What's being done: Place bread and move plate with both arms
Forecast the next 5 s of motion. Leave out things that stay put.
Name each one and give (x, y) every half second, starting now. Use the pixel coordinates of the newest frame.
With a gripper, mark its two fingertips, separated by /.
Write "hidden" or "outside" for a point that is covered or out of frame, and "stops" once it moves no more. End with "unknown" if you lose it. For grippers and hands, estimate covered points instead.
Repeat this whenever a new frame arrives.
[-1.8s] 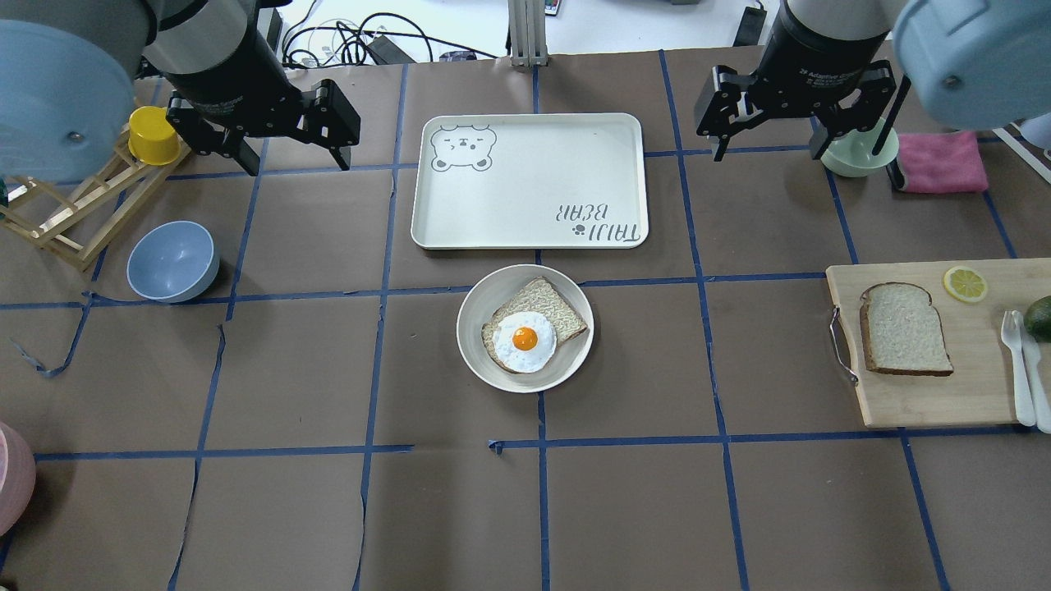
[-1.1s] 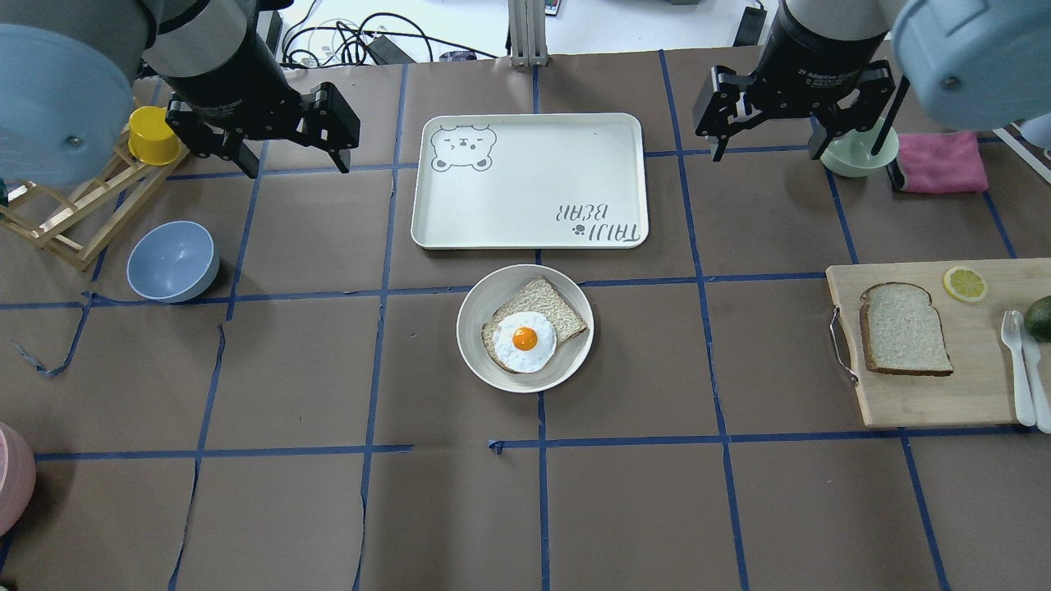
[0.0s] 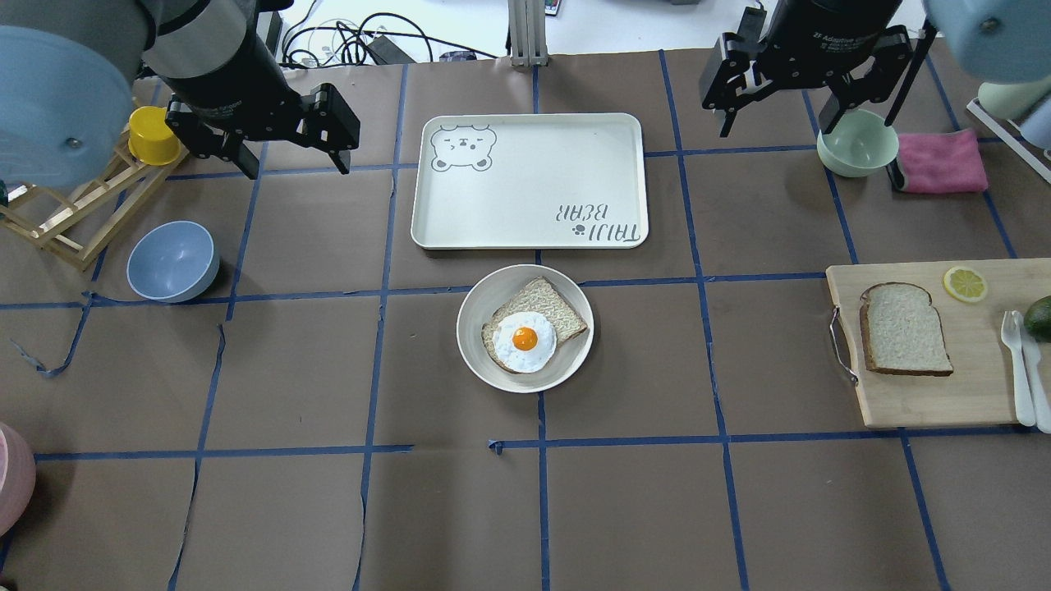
robot's right gripper: (726, 129)/(820, 127) (724, 137)/(818, 137) (723, 153)/(815, 156) (781, 203)/(864, 204) (846, 278)/(919, 281) (851, 309)/(918, 311) (852, 318)/(907, 320) (856, 319)/(903, 320) (860, 322)/(893, 322) (869, 325)/(882, 325) (880, 316)/(884, 316)

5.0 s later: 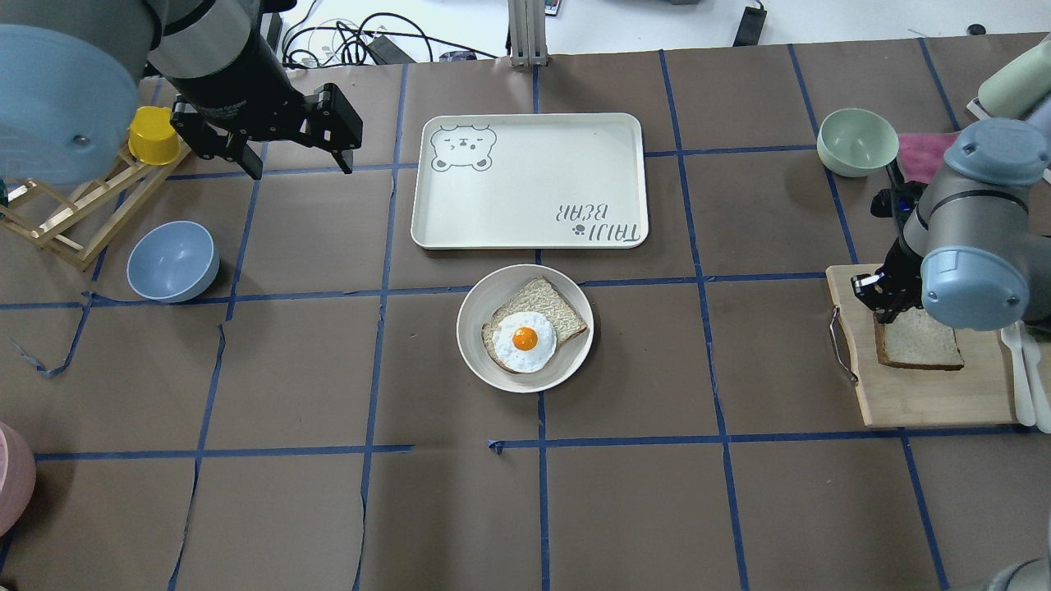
plain bread slice: (916, 327) (913, 316) (865, 299) (798, 254) (651, 262) (553, 284) (542, 297) (539, 308) (540, 316) stops
robot's right gripper: (880, 316)/(884, 316) (884, 304)/(886, 304) (856, 279)/(858, 279) (788, 234)/(790, 234) (632, 241)/(634, 241) (537, 261)/(539, 261) (521, 275)/(523, 275) (517, 289)/(519, 289) (518, 296)/(519, 296) (521, 305)/(522, 305) (506, 308)/(519, 308)

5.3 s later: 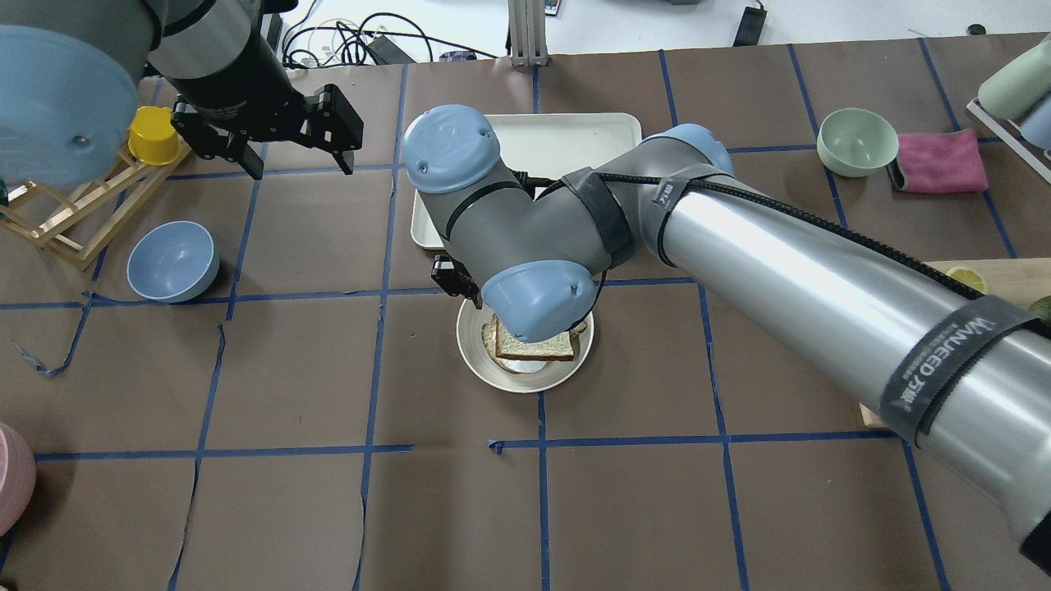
plain bread slice: (535, 317) (535, 317) (535, 317) (535, 317) (534, 317) (532, 317) (529, 311) (529, 261) (532, 165) stops
round cream plate with toast and fried egg: (525, 328) (525, 328) (525, 328) (525, 328) (524, 328) (522, 328) (519, 322) (514, 274) (512, 176) (516, 172) (521, 174)
robot's left gripper: (264, 173)/(347, 167) (282, 205)/(360, 200) (332, 276)/(401, 270) (394, 325)/(455, 312) (426, 338)/(478, 325) (451, 339)/(463, 336) (453, 330)/(456, 330) (445, 284)/(448, 283) (447, 191)/(449, 189) (454, 167)/(456, 166) (460, 184)/(463, 183)
robot's right gripper: (486, 300)/(524, 304) (544, 236)/(600, 236) (663, 189)/(742, 178) (714, 174)/(799, 159) (731, 180)/(816, 167) (743, 181)/(828, 169) stops

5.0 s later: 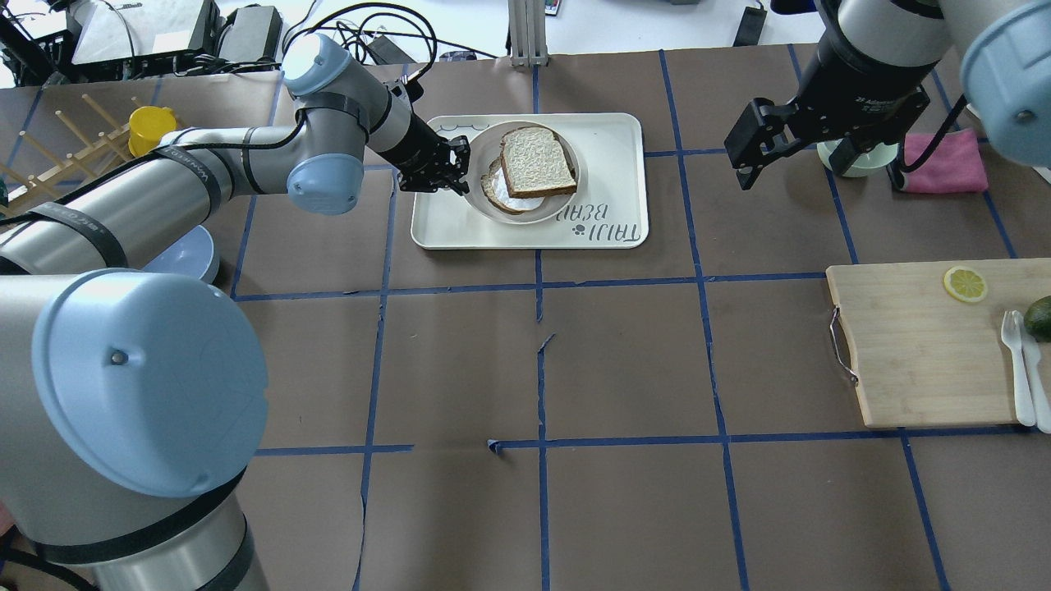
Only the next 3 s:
robot's left gripper: (460, 184)/(463, 183) (448, 172)/(470, 160) (419, 159)/(459, 139) (366, 208)/(438, 184) (318, 226)/(397, 219) (294, 205)/(375, 201) (291, 203)/(372, 199)
robot's right gripper: (745, 181)/(830, 168) (745, 181)/(830, 169) (744, 182)/(830, 171) (744, 181)/(830, 169) (747, 178)/(836, 164) (737, 170)/(828, 157) (733, 161)/(824, 149)

